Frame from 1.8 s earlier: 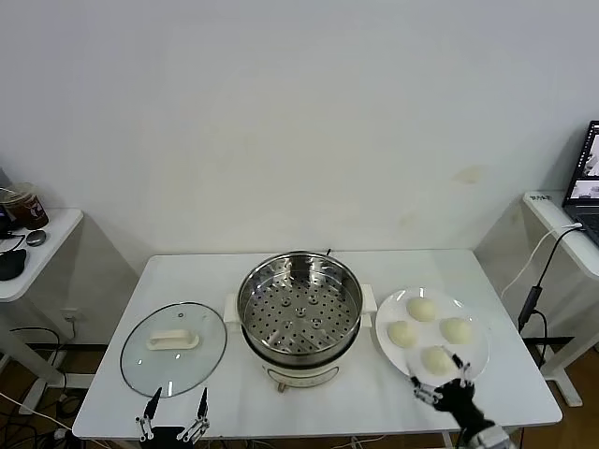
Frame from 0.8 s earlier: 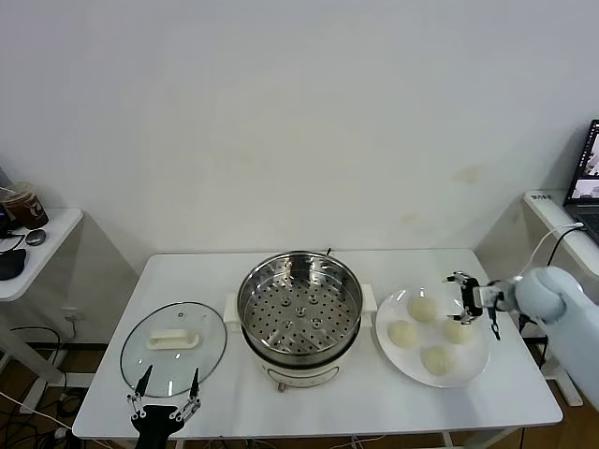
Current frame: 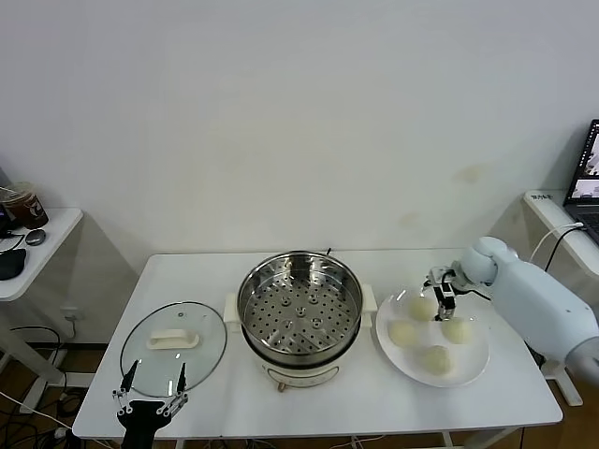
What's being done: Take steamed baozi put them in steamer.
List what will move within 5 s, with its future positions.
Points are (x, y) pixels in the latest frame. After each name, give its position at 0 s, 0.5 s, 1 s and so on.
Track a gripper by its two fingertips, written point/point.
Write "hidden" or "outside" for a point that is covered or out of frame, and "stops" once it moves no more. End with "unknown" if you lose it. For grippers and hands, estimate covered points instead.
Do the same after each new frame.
white baozi: (422, 309) (421, 306) (423, 301) (405, 248) (318, 252) (293, 277) (296, 280) stops
robot's left gripper: (135, 359)/(181, 362) (131, 357)/(178, 359) (133, 355)/(180, 358) (129, 349)/(176, 352) (117, 346)/(166, 347) (115, 347)/(164, 347) (112, 346)/(162, 346) (111, 344)/(161, 344) (108, 343)/(157, 343) (108, 346)/(156, 346) (102, 350)/(151, 349)
robot's right gripper: (422, 293)/(430, 323) (420, 301)/(426, 320) (423, 289)/(428, 305) (380, 230)/(390, 248) (297, 257)/(315, 269) (283, 278)/(303, 284) (281, 278)/(311, 284) (299, 250)/(331, 271) (388, 265)/(405, 300) (417, 301)/(430, 334) (409, 316)/(420, 348)

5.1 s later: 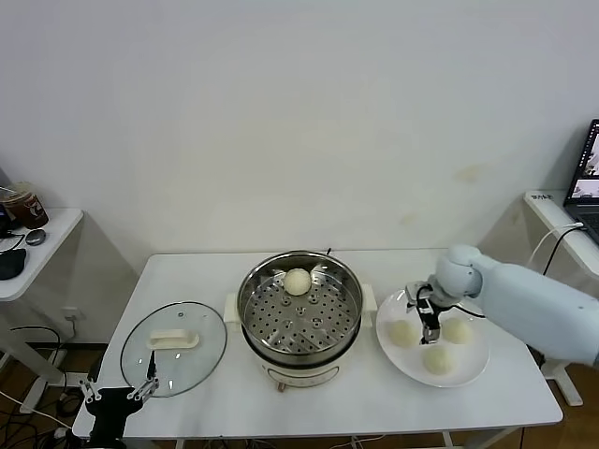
white baozi: (402, 333) (402, 331) (403, 322) (361, 313) (318, 305) (275, 297) (268, 307) stops
robot's left gripper: (101, 350)/(150, 349) (99, 350)/(149, 349) (101, 347)/(151, 346) (113, 340)/(161, 340) (106, 338)/(155, 338) (98, 337)/(148, 336) (97, 337)/(146, 335) (102, 335)/(151, 334) (107, 333)/(155, 334) (102, 336)/(151, 335) (97, 340)/(146, 339)
robot's right gripper: (406, 318)/(417, 349) (401, 325)/(408, 347) (408, 310)/(413, 326) (381, 251)/(385, 270) (311, 267)/(315, 286) (277, 292)/(280, 311) (270, 298)/(274, 325) (318, 273)/(329, 307) (416, 299)/(436, 334) (437, 333)/(454, 369) (439, 346)/(453, 380)

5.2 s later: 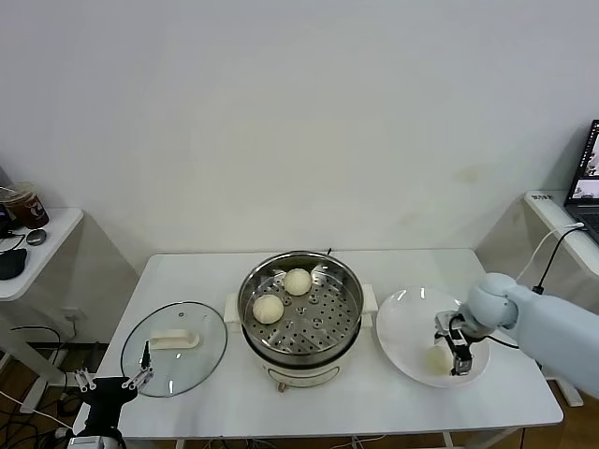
white baozi: (437, 359) (437, 354) (420, 297) (357, 281) (316, 305) (305, 329) (303, 336) stops
robot's left gripper: (95, 340)/(145, 339) (94, 339)/(144, 338) (95, 335)/(145, 333) (92, 335)/(142, 333) (84, 335)/(135, 332) (82, 337)/(134, 334) (83, 335)/(135, 333) (90, 329)/(141, 327) (94, 329)/(143, 328) stops
robot's right gripper: (435, 348)/(448, 379) (434, 346)/(442, 367) (421, 283)/(430, 303) (337, 270)/(355, 288) (286, 315)/(311, 322) (289, 336)/(315, 337) (292, 319)/(331, 324) (356, 263)/(385, 290) (438, 286)/(455, 319) (464, 311)/(477, 343) (457, 318)/(469, 348)

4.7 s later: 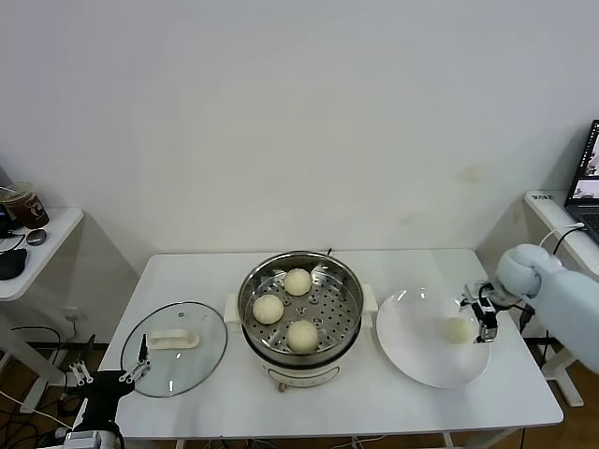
white baozi: (457, 330) (457, 330) (452, 307) (409, 301) (356, 300) (326, 302) (328, 303) (330, 305) stops
robot's left gripper: (92, 333)/(142, 332) (93, 333)/(143, 332) (94, 330)/(144, 329) (103, 325)/(152, 325) (98, 323)/(148, 322) (94, 324)/(145, 322) (93, 323)/(144, 321) (98, 319)/(148, 318) (106, 315)/(155, 314) (115, 313)/(164, 314) (120, 318)/(158, 334)
robot's right gripper: (461, 315)/(474, 346) (457, 322)/(466, 345) (455, 308)/(460, 322) (384, 249)/(389, 265) (327, 279)/(331, 297) (331, 296)/(334, 313) (335, 292)/(339, 317) (331, 267)/(333, 304) (327, 220)/(312, 257) (375, 243)/(342, 268) (466, 306)/(424, 315)

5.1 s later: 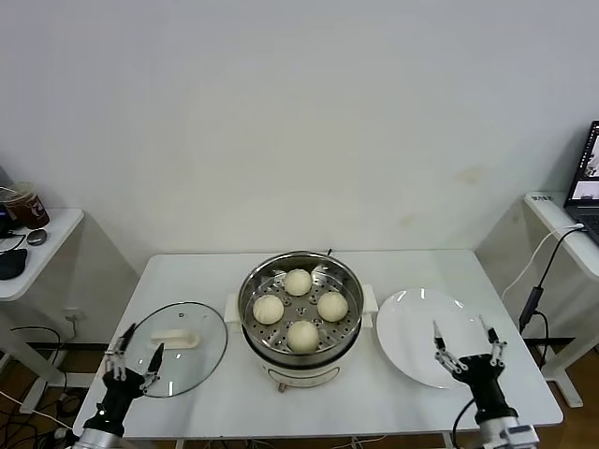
glass lid with cream handle: (174, 349) (174, 349) (174, 348) (174, 348) (165, 345) (171, 334) (198, 311) (236, 294) (283, 296) (299, 299) (299, 300)
robot's left gripper: (131, 322)/(162, 340) (165, 324)/(172, 346) (167, 307)/(171, 329) (171, 304)/(173, 322) (170, 311)/(171, 316) (146, 301)/(148, 304) (142, 259)/(145, 262) (223, 250)/(225, 254) (280, 251)/(281, 254) (298, 251)/(299, 254) (295, 256)/(296, 259)
robot's right gripper: (475, 312)/(431, 319) (493, 324)/(447, 328) (495, 329)/(448, 332) (493, 329)/(446, 332) (485, 331)/(439, 335) (470, 336)/(427, 341) (458, 342)/(417, 349) (444, 348)/(405, 354) (441, 350)/(403, 357) (439, 352)/(401, 360) (438, 353)/(400, 361)

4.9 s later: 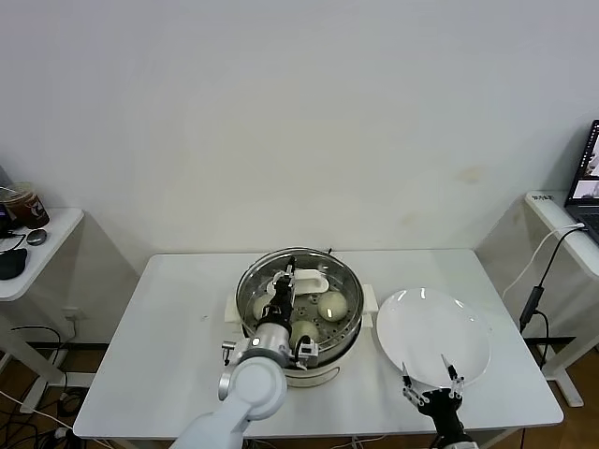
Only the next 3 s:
robot's left gripper: (296, 256)/(296, 259) (298, 258)/(298, 261) (299, 261)/(300, 264) (293, 259)/(296, 272) (274, 267)/(301, 296) (196, 324)/(242, 334) (173, 385)/(217, 387)
robot's right gripper: (438, 353)/(400, 361) (438, 354)/(400, 362) (436, 354)/(398, 362) (436, 353)/(398, 362) (432, 353)/(394, 362) (428, 357)/(390, 365) (420, 375)/(382, 384)

